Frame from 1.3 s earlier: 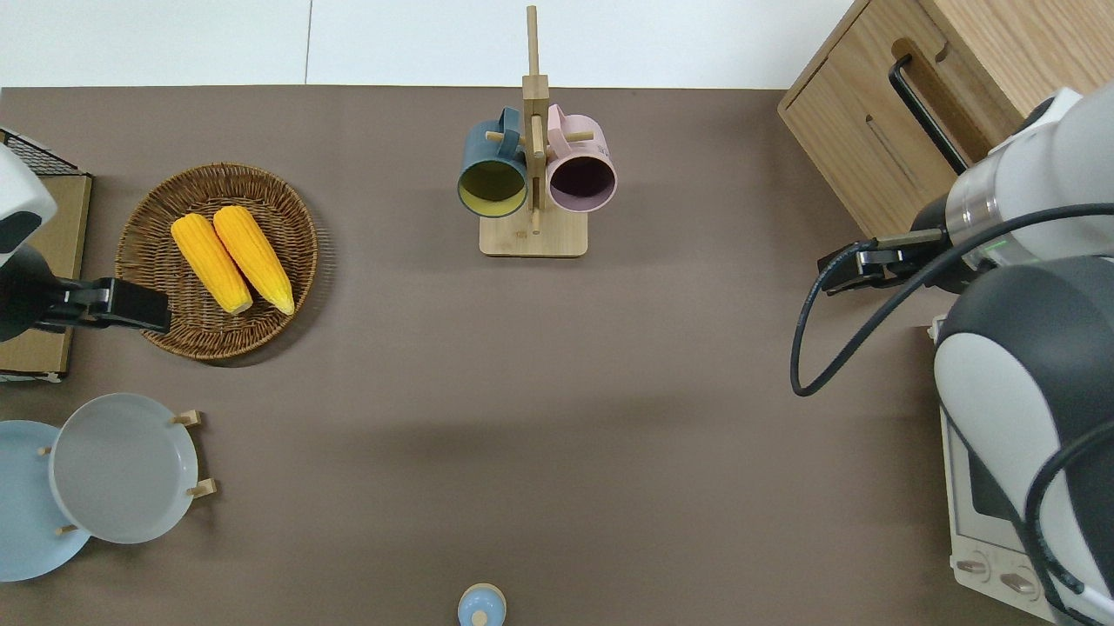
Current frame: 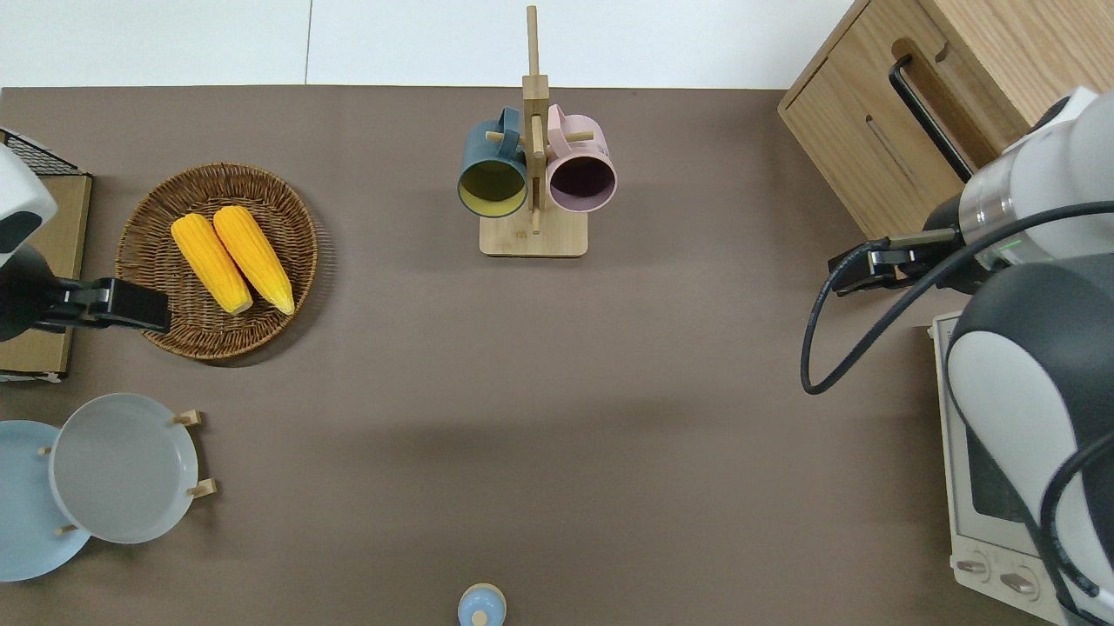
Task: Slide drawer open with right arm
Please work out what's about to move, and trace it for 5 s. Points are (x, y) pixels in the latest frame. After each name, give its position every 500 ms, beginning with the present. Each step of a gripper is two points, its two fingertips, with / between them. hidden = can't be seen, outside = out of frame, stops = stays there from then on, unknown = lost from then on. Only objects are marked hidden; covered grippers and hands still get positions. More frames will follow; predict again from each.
wooden drawer with black handle: (1055, 66) (1055, 66) (1055, 66) (1055, 66) (1055, 66) (1055, 66) (1055, 66) (1054, 66) (1037, 75) (1010, 90) (924, 139)
right gripper: (830, 263)/(835, 283) (837, 247)/(842, 266) (839, 231)/(844, 250) (964, 109)/(973, 126) (934, 101)/(943, 117) (942, 87)/(950, 102) (951, 87)/(959, 101) (946, 95)/(954, 110) (923, 110)/(931, 125) (893, 127)/(900, 141) (797, 181)/(806, 195)

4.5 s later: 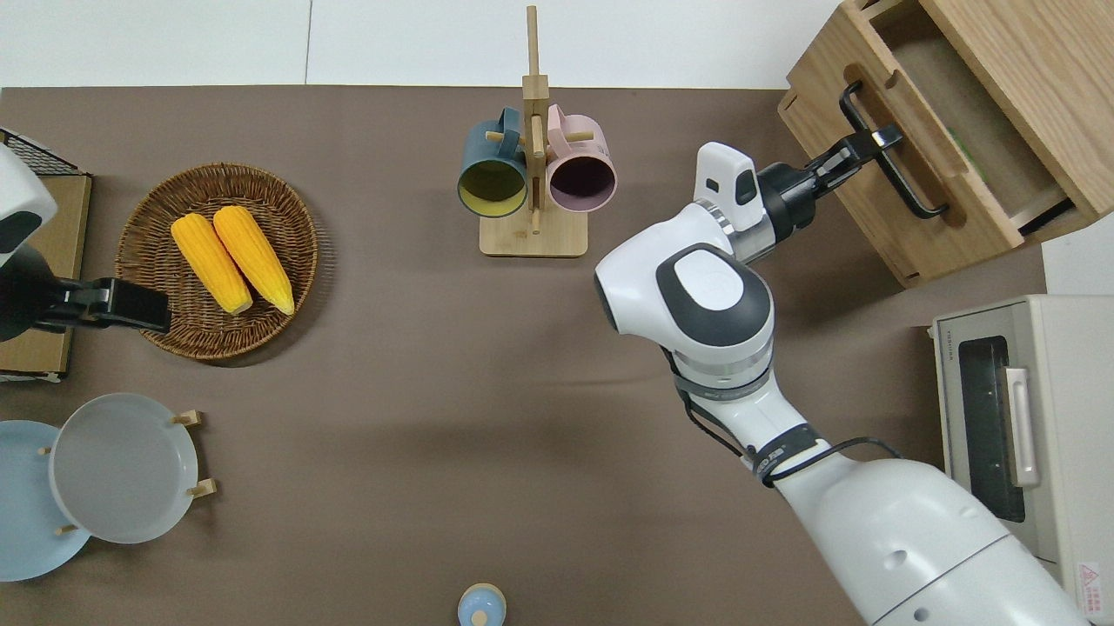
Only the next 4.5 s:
wooden drawer with black handle: (1010, 90) (921, 141) (879, 163) (874, 169) stops
small green packet: hidden (867, 210) (823, 233) (819, 240) (818, 244) (822, 245) (822, 245) hidden hidden (822, 245)
right gripper: (893, 127)/(900, 141) (794, 183)/(803, 196) (747, 207)/(755, 221) (740, 209)/(749, 224) (734, 206)/(743, 221) (730, 211)/(738, 226) (725, 248)/(732, 263) (809, 285)/(816, 305) (925, 313)/(932, 334) (820, 259)/(823, 282)

